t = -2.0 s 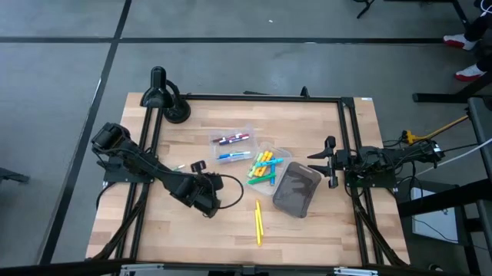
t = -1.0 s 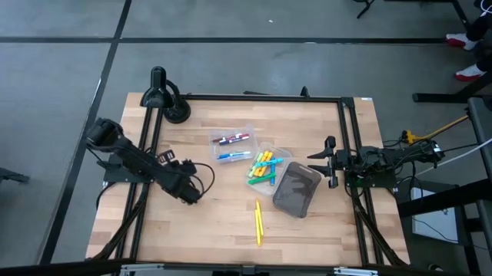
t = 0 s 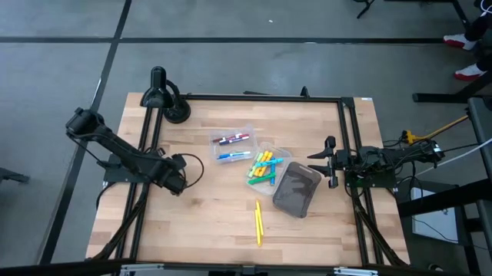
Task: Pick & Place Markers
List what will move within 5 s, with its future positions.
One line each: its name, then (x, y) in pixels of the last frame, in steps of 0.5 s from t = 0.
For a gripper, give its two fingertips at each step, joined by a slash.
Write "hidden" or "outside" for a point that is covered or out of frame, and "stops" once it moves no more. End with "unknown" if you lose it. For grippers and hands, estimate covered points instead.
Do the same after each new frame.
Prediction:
green and white marker: hidden hidden hidden (171, 170) (170, 171) hidden hidden (222, 170) (225, 165) (227, 160) (229, 159)
robot's left gripper: (172, 166)/(175, 171) (171, 165)/(176, 172) (171, 167)/(175, 173) (171, 169)/(174, 174) (173, 171)/(174, 172) (201, 170)/(201, 171) (221, 170)/(221, 171) (224, 170)/(224, 171) (227, 163)/(227, 164) (228, 159)/(229, 160) (230, 157)/(230, 159)

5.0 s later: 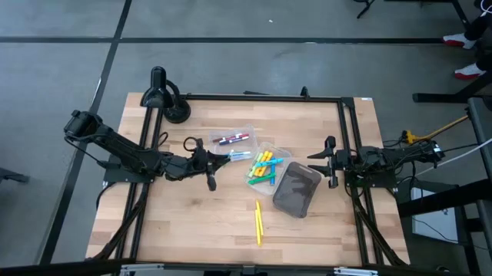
green and white marker: (229, 159) (232, 156) (244, 151) (241, 146) (238, 145) stops
robot's left gripper: (230, 157)/(230, 159) (232, 154)/(232, 155) (248, 150)/(249, 152) (244, 143)/(245, 144) (241, 141)/(242, 142) (241, 138)/(242, 139) (240, 136)/(241, 138) (238, 134)/(241, 139) (239, 148)/(241, 153) (245, 175)/(244, 182) (220, 185)/(218, 192)

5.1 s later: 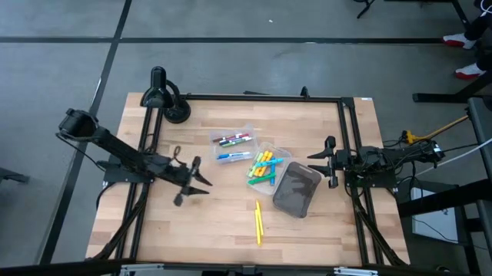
dark gray container: (296, 189) (296, 189) (296, 189) (296, 189) (296, 189) (296, 189) (295, 190) (291, 192) (291, 192) (294, 188) (306, 168)
robot's left gripper: (214, 186)/(211, 193) (203, 183)/(199, 189) (195, 175)/(192, 181) (191, 176)/(188, 183) stops
robot's right gripper: (307, 165)/(307, 158) (309, 163)/(308, 156) (320, 170)/(315, 163) (298, 193)/(293, 185) (259, 218)/(258, 210) (264, 223)/(266, 216) (258, 222)/(261, 216) (245, 239)/(247, 232) (247, 252)/(248, 244) (261, 253)/(261, 245) (274, 225)/(275, 218)

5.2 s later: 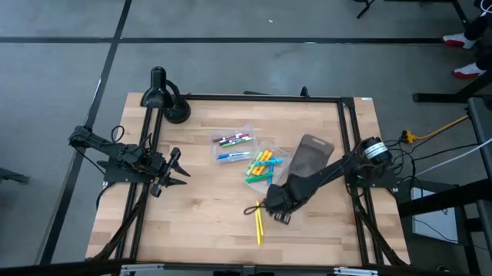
yellow pencil: (260, 218) hidden hidden hidden (261, 219) (261, 219) (261, 219) (262, 219) (263, 219) (266, 219) (271, 217)
robot's right gripper: (281, 208)/(283, 201) (259, 218)/(262, 211) (254, 225)/(256, 219) (252, 223)/(254, 217) (255, 226)/(257, 221) (258, 227)/(260, 222) (260, 219)/(262, 214) (259, 216)/(261, 211) (262, 215)/(264, 210) (270, 215)/(270, 213) (273, 217)/(274, 215)

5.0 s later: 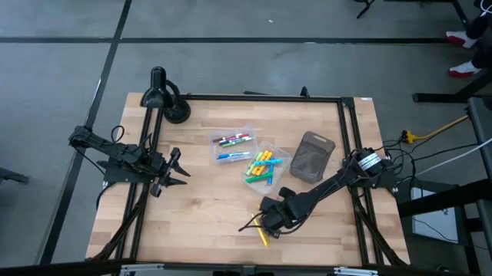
yellow pencil: (271, 217) hidden hidden hidden hidden hidden hidden hidden (319, 151) (315, 154) (307, 159)
robot's right gripper: (273, 217)/(274, 215) (278, 218)/(279, 217) (284, 216)/(285, 214) (296, 207)/(297, 205) (300, 191)/(300, 190) (298, 177)/(298, 175) (312, 159)/(313, 158) (318, 159)/(320, 158) (317, 152)/(319, 152) stops

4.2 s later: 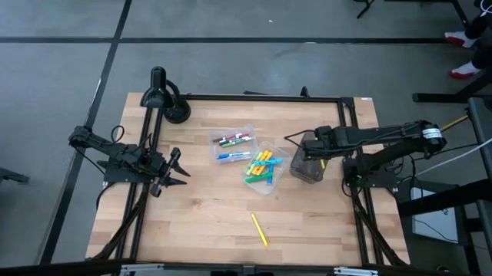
yellow pencil: (319, 151) (312, 156) (304, 161) stops
robot's right gripper: (317, 151)/(319, 151) (314, 152)/(322, 151) (312, 152)/(319, 150) (293, 154)/(299, 151) (283, 165)/(288, 161) (274, 191)/(277, 185) (264, 220)/(266, 213) (257, 237)/(257, 230) (257, 237)/(258, 231) (256, 233)/(259, 224) (257, 233)/(260, 222)

